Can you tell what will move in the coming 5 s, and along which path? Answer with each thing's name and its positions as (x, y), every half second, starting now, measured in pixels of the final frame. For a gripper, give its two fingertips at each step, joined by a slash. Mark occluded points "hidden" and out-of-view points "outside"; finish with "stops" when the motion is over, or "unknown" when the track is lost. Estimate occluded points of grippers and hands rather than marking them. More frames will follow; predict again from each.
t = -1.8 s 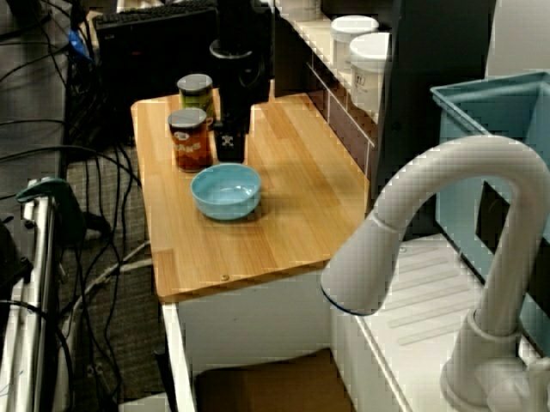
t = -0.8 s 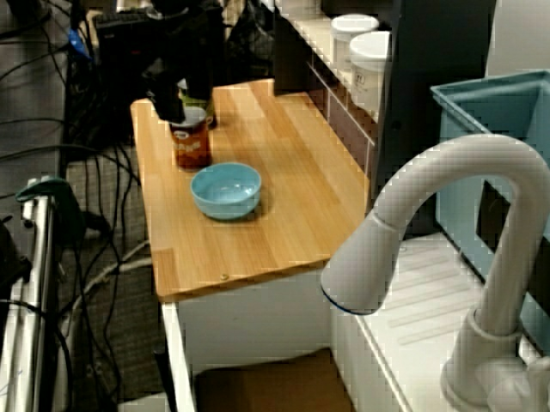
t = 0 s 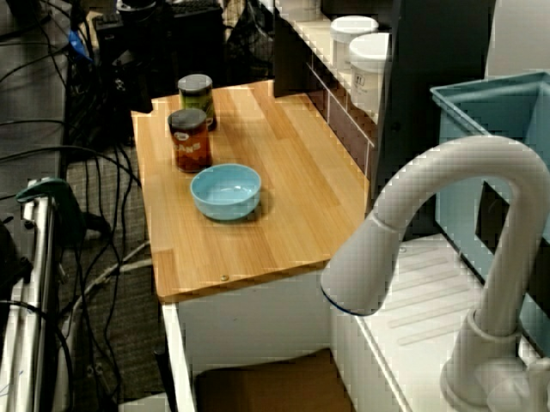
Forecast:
red-orange labeled can: (191, 141) (191, 141) (191, 141) (192, 141) (205, 141) (229, 143) (245, 146) (259, 148) (267, 150) stops
black robot gripper: (142, 112)/(165, 93) (129, 135)/(145, 112) (138, 150)/(148, 126) (159, 159)/(161, 135) (184, 160)/(181, 136) (210, 158)/(206, 134) (222, 159)/(218, 134) (229, 160)/(226, 135) (220, 154)/(219, 129) (187, 137)/(192, 114) (166, 126)/(174, 107)

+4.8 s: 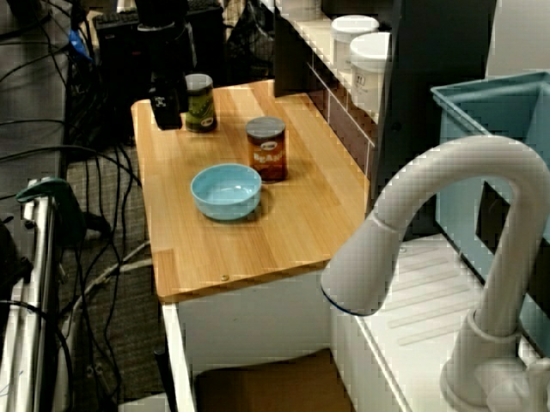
green labeled can: (198, 103) (198, 103) (198, 103) (198, 103) (198, 103) (200, 104) (213, 111) (234, 127) (242, 134) stops
black robot gripper: (169, 129)/(177, 110) (162, 123)/(170, 103) (154, 117)/(163, 97) (155, 114)/(163, 95) (160, 114)/(168, 95) (169, 115)/(175, 97) (187, 126)/(192, 106) (204, 135)/(212, 114) (211, 130)/(223, 107) (192, 124)/(204, 106) (169, 137)/(170, 118)

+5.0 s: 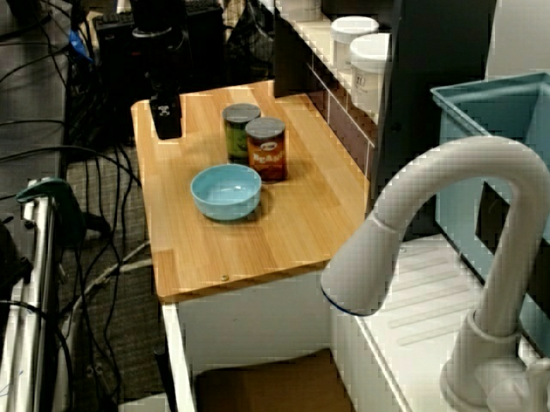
light blue bowl: (226, 191) (226, 191) (226, 191) (233, 197) (244, 205) (248, 209) (248, 209) (248, 209) (243, 205) (230, 199) (212, 178)
black robot gripper: (169, 137)/(170, 118) (180, 147)/(174, 129) (189, 168)/(179, 148) (202, 183)/(190, 163) (225, 182)/(211, 163) (235, 183)/(220, 164) (231, 186)/(217, 167) (235, 193)/(219, 174) (229, 196)/(214, 176) (218, 189)/(203, 170) (201, 165)/(187, 149)

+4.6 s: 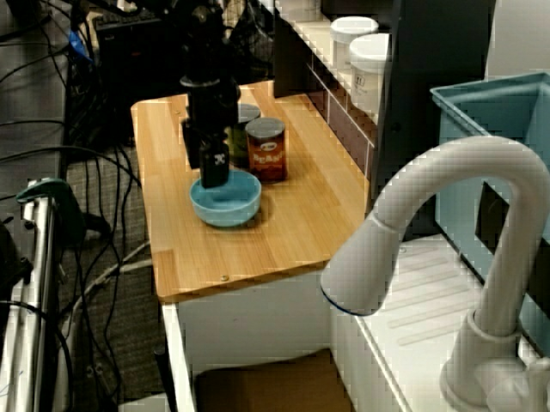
light blue bowl: (226, 197) (209, 173) (195, 154) (186, 143) (184, 140) (185, 139) (185, 139) (185, 139) (185, 139) (186, 134) (189, 128)
black robot gripper: (215, 186)/(200, 167) (197, 160)/(183, 144) (183, 140)/(169, 127) (173, 130)/(160, 119) (175, 122)/(162, 112) (179, 114)/(167, 105) (181, 113)/(169, 105) (178, 124)/(166, 114) (180, 130)/(168, 119) (186, 126)/(174, 115) (189, 120)/(176, 108)

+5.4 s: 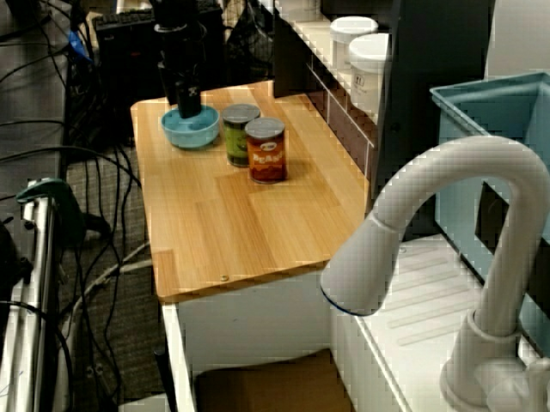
green labeled can: (242, 134) (242, 134) (242, 134) (242, 134) (242, 134) (243, 134) (245, 136) (239, 144) (232, 154) (226, 164) (226, 178)
black robot gripper: (191, 117)/(178, 105) (186, 118)/(187, 100) (179, 99)/(196, 88) (189, 100)/(217, 87) (193, 110)/(228, 95) (208, 116)/(242, 102) (215, 135)/(250, 118) (210, 148)/(248, 130) (201, 156)/(241, 138) (193, 164)/(234, 146) (193, 180)/(233, 161)

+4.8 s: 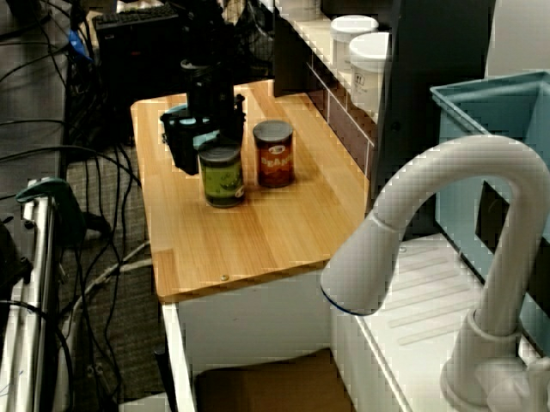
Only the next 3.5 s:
green labeled can: (223, 173) (230, 185) (231, 201) (229, 209) stops
black robot gripper: (190, 173)/(230, 155) (197, 189)/(238, 168) (197, 203)/(241, 182) (190, 208)/(235, 188) (180, 191)/(223, 173) (189, 156)/(231, 142) (211, 147)/(254, 133) (240, 161)/(281, 144)

